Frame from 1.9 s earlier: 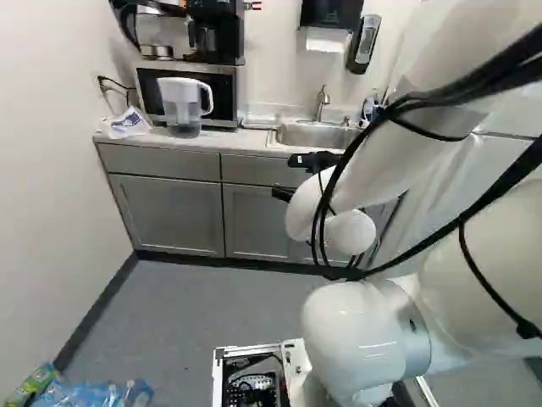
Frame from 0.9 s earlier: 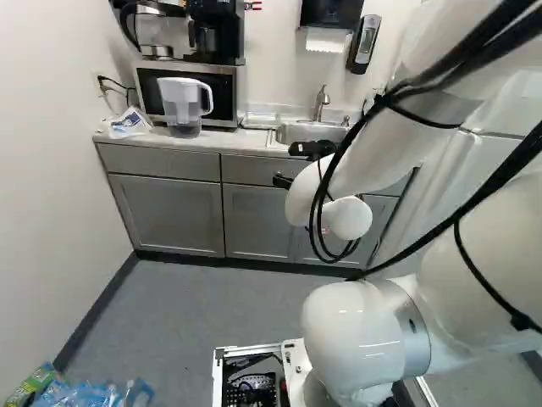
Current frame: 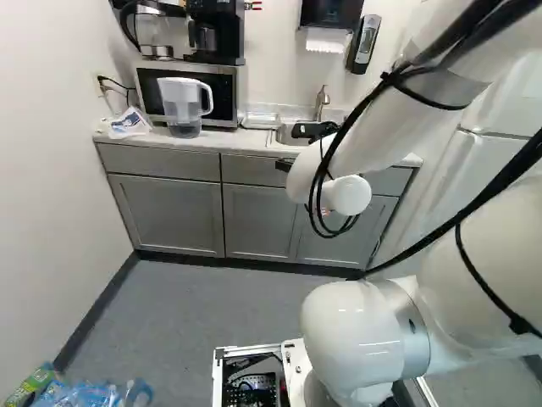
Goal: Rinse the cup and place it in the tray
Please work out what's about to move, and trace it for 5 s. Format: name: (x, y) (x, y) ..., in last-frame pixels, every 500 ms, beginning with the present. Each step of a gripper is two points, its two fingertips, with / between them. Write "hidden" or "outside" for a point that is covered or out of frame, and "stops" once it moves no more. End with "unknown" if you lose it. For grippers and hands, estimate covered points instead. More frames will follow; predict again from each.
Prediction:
robot gripper: (277, 164)/(321, 169) (280, 156)/(324, 161) (283, 148)/(327, 153) (285, 139)/(330, 144) (287, 129)/(332, 134) (288, 119)/(334, 124) (289, 108)/(335, 113) (290, 97)/(336, 102) (290, 85)/(337, 90) (291, 74)/(339, 79) (292, 69)/(339, 74)

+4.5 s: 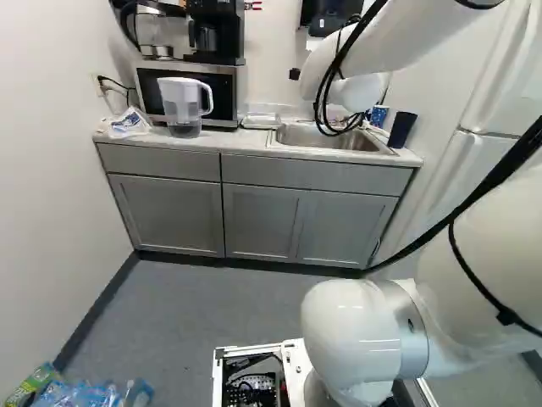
dark blue cup: (401, 130) (401, 130) (401, 130) (401, 130) (409, 133) (418, 137) (422, 139) (416, 140) (403, 139) (391, 139) (382, 140)
metal faucet handle: hidden hidden hidden (323, 91) (324, 91) (327, 92) (327, 92) (318, 92) (304, 92) (289, 93) (276, 93)
robot gripper: (291, 74)/(339, 79) (292, 69)/(339, 74) (292, 64)/(339, 69) (292, 59)/(340, 64) stops

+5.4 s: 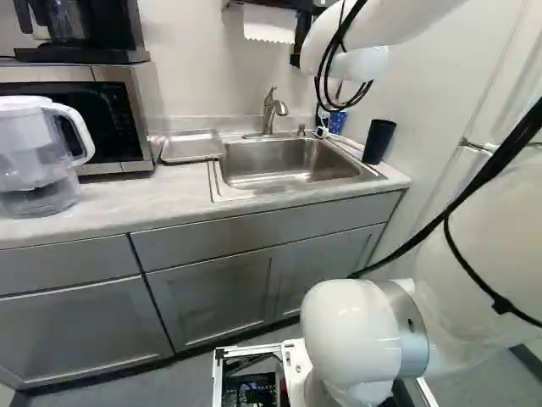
robot gripper: (292, 59)/(340, 64) (292, 59)/(340, 64) (291, 64)/(338, 69) (289, 68)/(336, 74) (286, 75)/(331, 81) (283, 80)/(326, 86) (277, 81)/(319, 87) (274, 84)/(315, 91) (272, 86)/(312, 92) stops

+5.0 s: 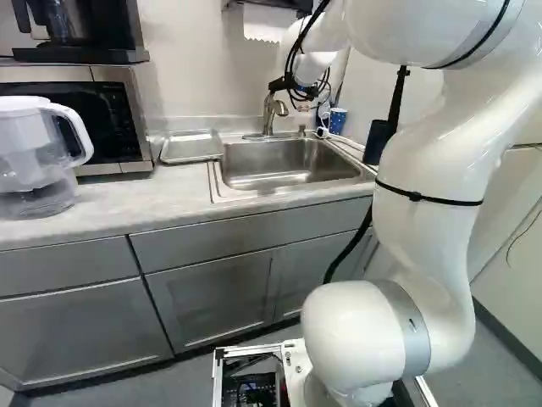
robot gripper: (270, 87)/(308, 93) (270, 85)/(308, 90) (270, 79)/(308, 86) (270, 76)/(308, 84) (270, 77)/(309, 84) (269, 79)/(309, 86) (268, 84)/(310, 92) (271, 93)/(315, 102) (273, 103)/(319, 111) (274, 109)/(319, 117) (278, 111)/(324, 118)

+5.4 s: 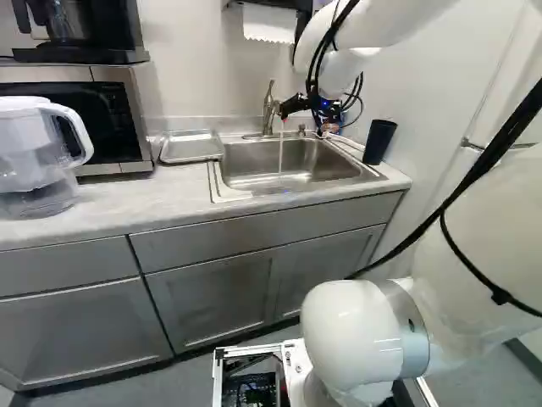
robot gripper: (282, 112)/(328, 119) (297, 113)/(342, 119) (309, 113)/(355, 120) (313, 114)/(358, 123) (315, 118)/(360, 130) (323, 121)/(367, 134) (334, 124)/(376, 139) (338, 127)/(381, 141) (337, 131)/(382, 138) (336, 134)/(383, 135) (339, 134)/(386, 134)

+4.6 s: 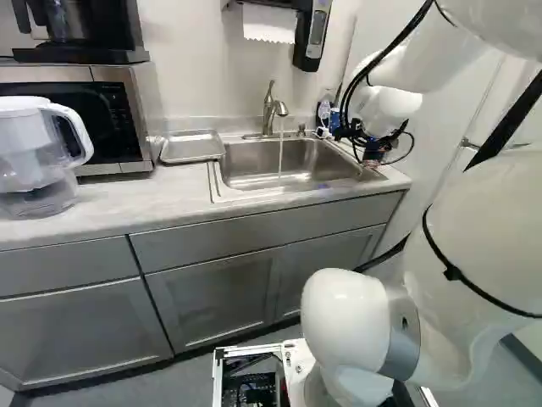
robot gripper: (335, 135)/(383, 135) (341, 134)/(387, 134) (346, 134)/(391, 134) (350, 133)/(395, 133) (352, 130)/(395, 135) (352, 131)/(395, 138) (353, 131)/(395, 140) (353, 131)/(395, 141) (352, 137)/(395, 145) (359, 138)/(393, 145) (365, 138)/(392, 143)

